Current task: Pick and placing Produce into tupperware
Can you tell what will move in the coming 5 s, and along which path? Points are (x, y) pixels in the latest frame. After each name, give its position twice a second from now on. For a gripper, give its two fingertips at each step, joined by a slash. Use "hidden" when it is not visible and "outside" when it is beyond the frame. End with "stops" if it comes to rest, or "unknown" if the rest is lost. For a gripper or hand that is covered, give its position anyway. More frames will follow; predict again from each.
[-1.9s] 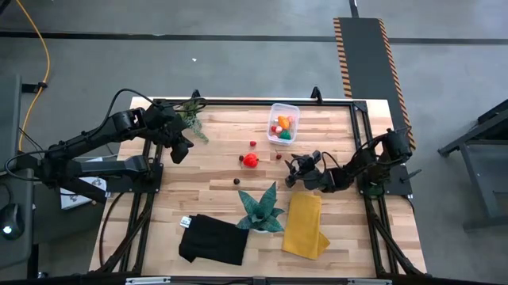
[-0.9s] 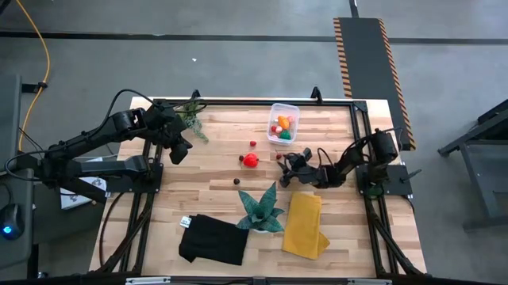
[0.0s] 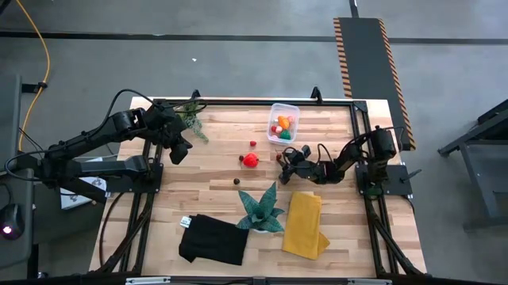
dark red cherry: (279, 157) (279, 157) (279, 157) (277, 157) (276, 157) (275, 157) (275, 160) (284, 159) (294, 158) (304, 150) (315, 123)
robot's right gripper: (276, 160)/(281, 154) (276, 160)/(280, 154) (275, 161)/(280, 155) (272, 161)/(276, 155) (271, 160)/(274, 156) (271, 159)/(273, 156) (271, 162)/(273, 159) (280, 159)/(282, 156) (291, 161)/(294, 157) (300, 150)/(302, 147) (311, 124)/(314, 120)

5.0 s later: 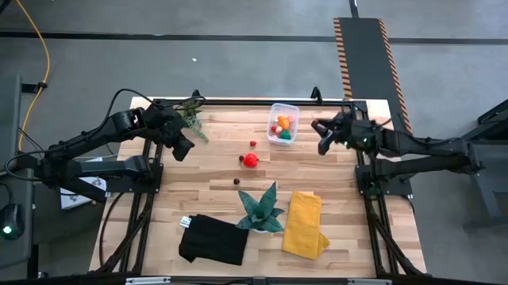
dark red cherry: (315, 123) (303, 108) (292, 95) (288, 99) (280, 108) (278, 116) (276, 120) (275, 123) (274, 127) (273, 132) (274, 133)
robot's left gripper: (194, 146)/(194, 146) (197, 143)/(197, 143) (196, 147)/(196, 147) (193, 149)/(193, 149) (194, 149)/(194, 149) (194, 149)/(194, 149) (194, 148)/(194, 148) (194, 148)/(194, 148) (194, 148)/(194, 148) (191, 142)/(191, 142) (155, 130)/(155, 131)
robot's right gripper: (311, 124)/(314, 120) (302, 108)/(305, 105) (288, 96)/(292, 93) (286, 101)/(290, 100) (282, 113)/(286, 112) (281, 121)/(285, 120) (280, 124)/(283, 123) (278, 125)/(282, 124) (275, 125)/(282, 123) (273, 120)/(279, 118) (276, 116)/(283, 112)

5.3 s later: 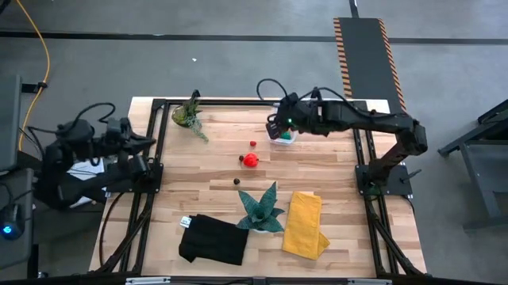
robot's left gripper: (158, 141)/(158, 141) (169, 158)/(169, 158) (165, 163)/(165, 163) (170, 155)/(170, 155) (165, 118)/(165, 118) (190, 132)/(190, 132) (195, 147)/(195, 147) (200, 157)/(200, 157) (201, 170)/(201, 170) (202, 177)/(202, 177) (205, 184)/(205, 184)
robot's right gripper: (275, 118)/(283, 114) (278, 135)/(285, 131) (280, 141)/(288, 137) (281, 139)/(289, 134) (283, 137)/(291, 132) (288, 135)/(295, 130) (290, 136)/(297, 131) (290, 136)/(297, 131) (290, 139)/(297, 133) stops

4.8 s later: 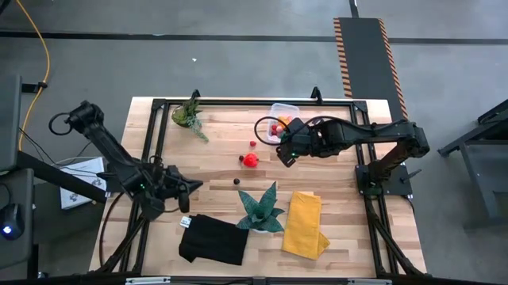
robot's left gripper: (203, 183)/(203, 183) (205, 184)/(205, 184) (206, 186)/(206, 186) (205, 189)/(205, 190) (206, 187)/(206, 187) (206, 187)/(206, 188) (206, 183)/(209, 190) (210, 179)/(213, 184) (213, 182)/(216, 187) (215, 185)/(217, 191) (220, 182)/(222, 187)

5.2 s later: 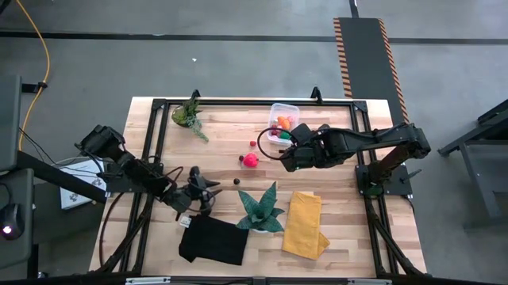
robot's left gripper: (221, 185)/(223, 190) (226, 186)/(226, 192) (229, 183)/(229, 188) (229, 182)/(229, 189) (232, 178)/(233, 190) (235, 179)/(236, 189) (238, 179)/(239, 189) (238, 175)/(240, 185) (238, 176)/(239, 186) stops

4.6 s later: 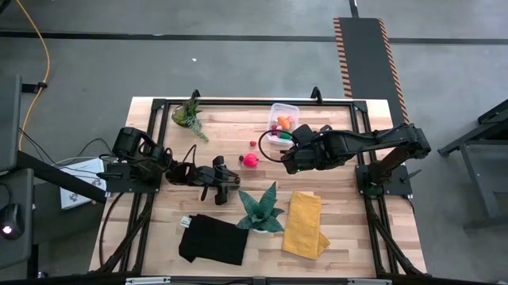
blackberry: (237, 180) (237, 181) (238, 182) (239, 179) (239, 174) (240, 166) (239, 146) (231, 122) (224, 119) (224, 127) (229, 136)
robot's left gripper: (238, 177)/(239, 187) (239, 180)/(239, 186) (239, 179)/(239, 185) (240, 178)/(241, 184) (241, 171)/(242, 177) (240, 164)/(241, 170) (242, 143)/(244, 150) (232, 114)/(233, 122) (223, 110)/(224, 118) (224, 127)/(223, 135) (231, 133)/(230, 141)
robot's right gripper: (294, 145)/(302, 140) (294, 145)/(302, 140) (294, 145)/(302, 140) (295, 145)/(303, 139) (295, 144)/(303, 139) (291, 144)/(298, 139) (298, 127)/(306, 124) (294, 122)/(300, 119) (269, 117)/(269, 118) (267, 123)/(267, 126) (266, 133)/(265, 136)

